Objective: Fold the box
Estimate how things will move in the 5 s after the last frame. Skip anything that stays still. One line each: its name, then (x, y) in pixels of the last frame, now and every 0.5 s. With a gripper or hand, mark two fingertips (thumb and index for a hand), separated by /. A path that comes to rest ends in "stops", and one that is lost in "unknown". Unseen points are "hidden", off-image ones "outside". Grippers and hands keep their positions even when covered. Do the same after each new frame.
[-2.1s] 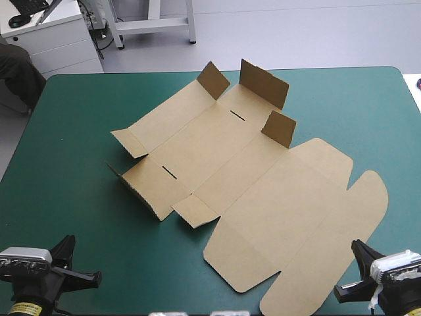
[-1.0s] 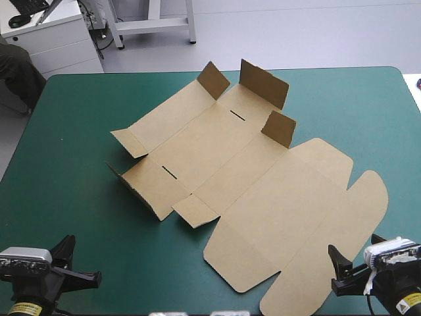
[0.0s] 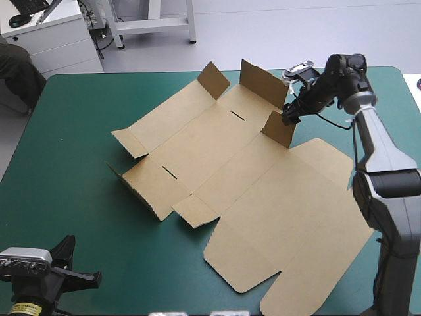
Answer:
brown cardboard box: (253, 186) (252, 182) (250, 179) (237, 183) (226, 189) (217, 193) (214, 191) (211, 193) (209, 196) (209, 203) (209, 205)
left gripper: (71, 236)/(100, 275) (71, 236)/(100, 275) (71, 236)/(100, 275) (71, 236)/(100, 275) (71, 236)/(100, 275) (71, 236)/(100, 275) (71, 236)/(100, 275) (71, 236)/(100, 275) (71, 236)/(100, 275) (71, 236)/(100, 275) (68, 236)/(84, 251)
right gripper: (284, 118)/(297, 109) (280, 121)/(288, 116) (276, 124)/(280, 122) (262, 130)/(265, 128) (246, 134)/(248, 131) (230, 136)/(231, 133) (223, 131)/(223, 128) (219, 132)/(220, 129) (217, 132)/(218, 128) (219, 121)/(230, 107) (262, 133)/(283, 120)

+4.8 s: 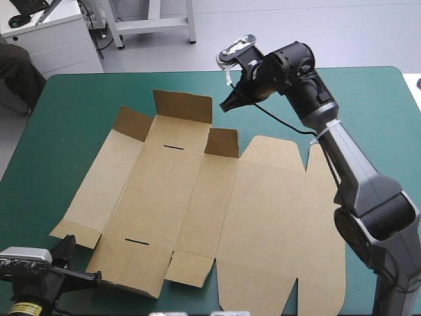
brown cardboard box: (209, 205) (209, 205) (209, 205) (209, 205) (209, 205) (209, 205) (209, 205) (213, 205) (227, 203) (239, 200) (236, 202)
left gripper: (71, 236)/(100, 275) (62, 233)/(76, 234) (47, 219)/(85, 220) (64, 188)/(83, 190) (79, 170)/(86, 174) (84, 181)/(93, 185) (85, 193)/(95, 196) (97, 202)/(105, 204) (119, 207)/(124, 208) (136, 207)/(139, 209) (129, 207)/(132, 209)
right gripper: (225, 108)/(245, 95) (291, 159)/(313, 147) (315, 208)/(335, 197) (323, 240)/(341, 221) (330, 267)/(345, 243) (339, 266)/(347, 252) (344, 256)/(350, 253) stops

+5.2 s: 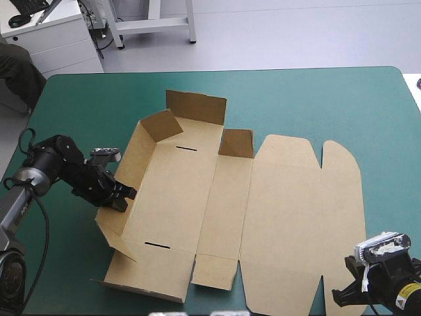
brown cardboard box: (232, 204) (227, 202) (237, 208) (251, 204) (253, 208) (257, 216) stops
left gripper: (122, 207)/(125, 210) (125, 167)/(129, 167) (169, 135)/(173, 137) (198, 115)/(199, 119) (206, 115)/(207, 120) (212, 126)/(212, 130) (214, 127)/(214, 132) stops
right gripper: (345, 259)/(351, 256) (343, 265)/(348, 263) (361, 263)/(366, 260) (366, 263)/(371, 261) (366, 263)/(371, 261) (366, 263)/(371, 261) (356, 263)/(379, 259) (348, 253)/(385, 248) (361, 184)/(373, 187) (332, 138)/(338, 128) (340, 115)/(344, 110)

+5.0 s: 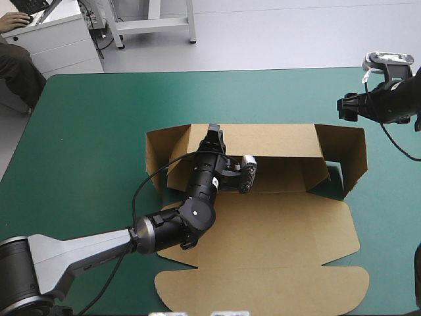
brown cardboard box: (257, 219) (257, 219) (247, 217) (245, 217) (245, 217) (243, 217) (243, 217) (243, 217) (236, 218) (237, 215) (240, 212)
left gripper: (214, 129)/(214, 134) (214, 129)/(214, 134) (206, 125)/(206, 129) (205, 124)/(205, 128) (205, 124)/(205, 128) (204, 123)/(204, 128) (204, 123)/(204, 128) (203, 123)/(203, 128) (201, 122)/(201, 127) (212, 128)/(211, 134) (226, 135)/(225, 144)
right gripper: (340, 115)/(345, 109) (341, 125)/(344, 122) (339, 136)/(342, 134) (332, 140)/(336, 138) (327, 169)/(328, 165) (307, 172)/(307, 167) (294, 181)/(294, 177) (278, 176)/(298, 169) (288, 166)/(298, 163) (291, 157)/(297, 154) (291, 147)/(296, 144)

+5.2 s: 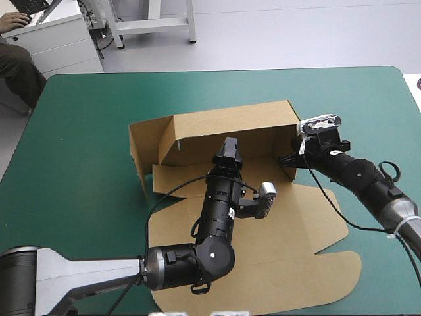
left gripper: (232, 138)/(230, 147) (174, 133)/(174, 141) (116, 128)/(117, 134) (76, 129)/(78, 133) (69, 140)/(72, 145) (70, 150)/(73, 155) stops
right gripper: (291, 143)/(296, 140) (291, 142)/(296, 140) (292, 142)/(297, 139) (292, 141)/(296, 139) (291, 142)/(295, 140) (288, 150)/(292, 146) (288, 145)/(293, 143) (289, 141)/(293, 139) (288, 138)/(294, 137) (285, 148)/(295, 144) (284, 147)/(310, 146)
human hand: (19, 14)/(29, 16) (19, 14)/(29, 16) (19, 14)/(28, 17) (18, 14)/(28, 17) (18, 13)/(28, 15) (18, 13)/(28, 15) (16, 11)/(26, 10) (15, 9)/(24, 6) (13, 7)/(22, 1) stops

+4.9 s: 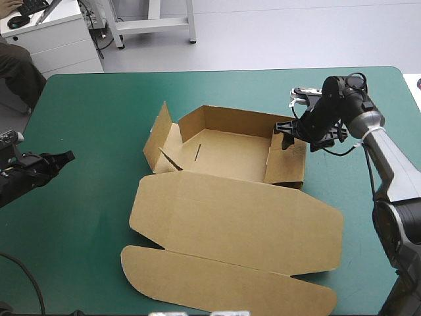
brown cardboard box: (234, 209) (234, 209) (234, 209) (234, 209) (234, 209) (235, 209) (239, 195) (233, 188) (223, 186) (231, 180) (239, 176)
left gripper: (72, 152)/(74, 158) (72, 152)/(74, 158) (71, 151)/(74, 157) (71, 150)/(74, 156) (71, 150)/(74, 156) (72, 150)/(75, 156) (72, 150)/(75, 156) (78, 153)/(81, 159) (87, 157)/(89, 162) (114, 155)/(117, 160) (136, 154)/(138, 159)
right gripper: (284, 149)/(309, 149) (291, 133)/(314, 130) (285, 143)/(313, 144) (280, 154)/(313, 159) (286, 162)/(309, 164) (294, 163)/(303, 162) (292, 137)/(298, 136) (287, 124)/(293, 123) (283, 118)/(288, 117) (290, 113)/(295, 112) (295, 111)/(301, 111)
human hand: (13, 7)/(22, 1) (13, 7)/(22, 1) (12, 6)/(21, 1) (10, 5)/(19, 1) (6, 5)/(13, 1) stops

